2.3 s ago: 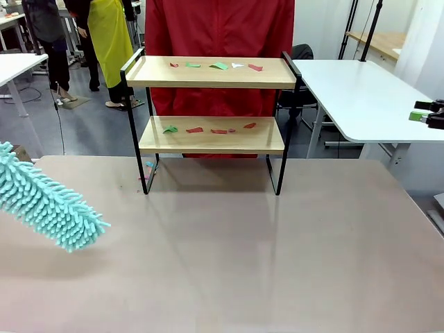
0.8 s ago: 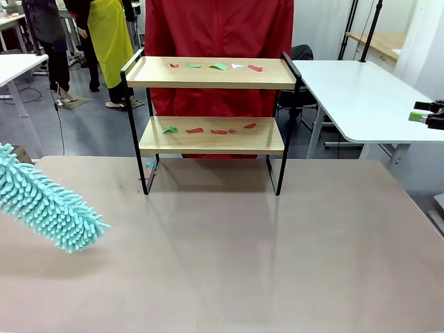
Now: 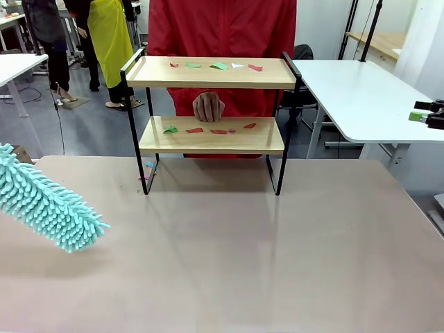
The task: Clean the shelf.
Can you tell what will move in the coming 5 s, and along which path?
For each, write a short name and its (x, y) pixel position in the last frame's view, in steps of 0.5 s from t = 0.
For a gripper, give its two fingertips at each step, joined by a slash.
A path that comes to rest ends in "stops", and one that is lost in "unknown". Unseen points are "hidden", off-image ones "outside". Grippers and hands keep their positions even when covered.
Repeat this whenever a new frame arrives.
turquoise microfiber duster: (24, 191) (24, 191) (24, 191) (44, 178) (84, 172) (173, 140) (205, 137) (201, 138) (202, 123) (223, 117) (237, 114)
robot's left gripper: outside outside outside outside outside (79, 143)/(81, 140) (130, 150)/(130, 148) (133, 150)/(132, 148) (153, 140)/(149, 139) (195, 137)/(190, 137) (223, 136)/(218, 136)

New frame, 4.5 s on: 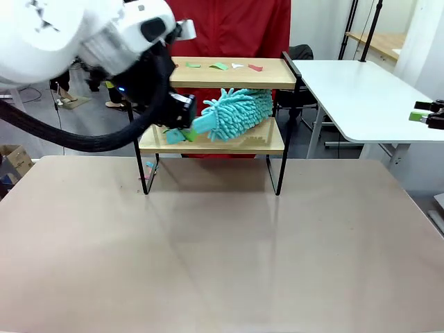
turquoise microfiber duster: (223, 117) (237, 114) (254, 107) (258, 114) (261, 126) (259, 131) (248, 131) (233, 133) (211, 135) (184, 136) (154, 133)
crumpled green paper scrap: (170, 129) hidden (170, 129) (170, 129) (170, 129) (170, 129) (170, 129) (170, 129) hidden (157, 135) (156, 165)
red paper scrap: hidden (195, 130) (195, 130) (195, 130) (195, 130) (195, 130) (195, 130) (195, 130) hidden hidden (127, 173)
red paper scrap: hidden hidden (219, 131) (219, 131) (219, 131) (219, 131) hidden hidden hidden hidden (147, 163)
tiny pink paper scrap: hidden hidden (232, 130) (232, 130) (232, 130) hidden hidden hidden hidden hidden (146, 170)
robot's left gripper: (195, 137)/(190, 137) (223, 136)/(218, 136) (250, 126)/(244, 125) (261, 136)/(255, 136) (269, 155)/(263, 155) (270, 158)/(264, 158) (256, 160)/(251, 160) (239, 165)/(234, 165) (217, 167)/(211, 167) (183, 171)/(177, 171) (147, 169)/(141, 169)

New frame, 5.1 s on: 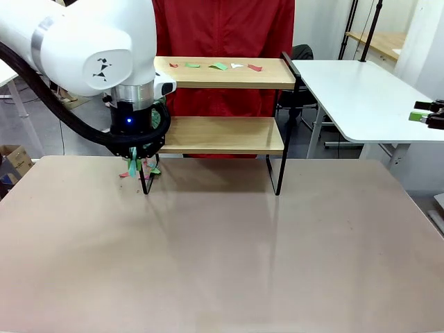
turquoise microfiber duster: (148, 133) (148, 126) (150, 125) (156, 118) (164, 122) (173, 128) (170, 136) (129, 157) (78, 174) (29, 185) (29, 187)
robot's left gripper: (140, 168)/(135, 168) (137, 158)/(131, 158) (141, 159)/(135, 158) (150, 144)/(145, 144) (150, 146)/(145, 145) (133, 148)/(129, 147) (106, 160)/(105, 158) (43, 158)/(44, 157) outside outside outside

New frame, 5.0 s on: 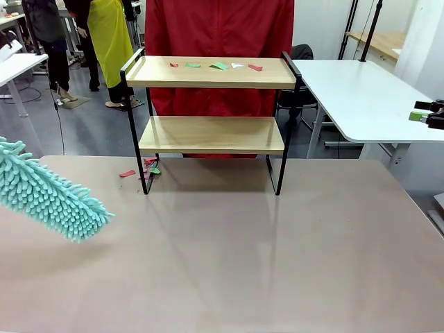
turquoise microfiber duster: (29, 187) (29, 187) (29, 187) (29, 187) (29, 187) (49, 172) (69, 158) (134, 81) (171, 14) hidden (259, 3)
robot's left gripper: outside outside outside outside outside outside outside (27, 94)/(30, 93) (82, 3)/(83, 5) outside outside

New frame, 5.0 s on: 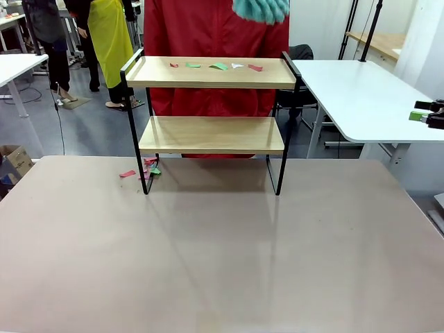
turquoise microfiber duster: (259, 3) (280, 4) (289, 28) (287, 41) (285, 57) (284, 65) (275, 71) (258, 70) (236, 65) (210, 64) (182, 65)
small red paper scrap: (174, 65) (174, 65) (174, 65) (174, 65) (174, 65) (174, 65) (174, 65) (174, 65) (174, 65) (165, 66) (153, 66)
green paper strip: (193, 65) (193, 65) (193, 65) (193, 65) (193, 65) (193, 65) (193, 65) (193, 65) (193, 65) (177, 65) (160, 65)
red paper scrap: (255, 67) (255, 67) (255, 67) (255, 67) (255, 67) (255, 67) (254, 67) (245, 67) hidden hidden hidden
robot's left gripper: outside (280, 5)/(272, 6) (295, 40)/(287, 41) (294, 57)/(287, 57) (290, 84)/(283, 83) (290, 90)/(283, 89) (281, 97)/(274, 96) (265, 97)/(258, 96) (237, 87)/(231, 87) (208, 87)/(202, 86) (181, 93)/(174, 92)

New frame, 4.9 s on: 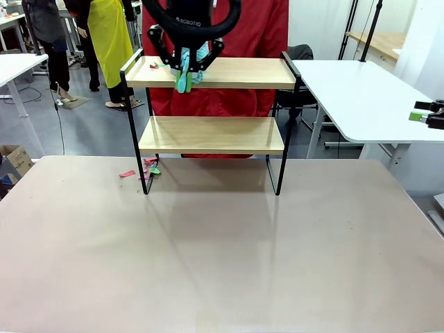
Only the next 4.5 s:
turquoise microfiber duster: (189, 65) (153, 67) (132, 60) (131, 56) (135, 56) (126, 33) (122, 14) (141, 23) (154, 49) (167, 75)
small red paper scrap: (153, 66) hidden (139, 134) (144, 163) (145, 169) stops
green paper strip: (160, 65) hidden (137, 169) stops
white paper scrap: hidden hidden (121, 155) (112, 158) stops
red paper scrap: hidden hidden (126, 131) (125, 172) (125, 180) stops
robot's left gripper: (186, 91)/(180, 90) (150, 94)/(144, 93) (117, 91)/(111, 89) (115, 85)/(108, 84) (122, 82)/(115, 81) (111, 44)/(104, 43) (105, 29)/(99, 29) (94, 35)/(90, 35) (78, 40)/(76, 40) (60, 74)/(63, 73)

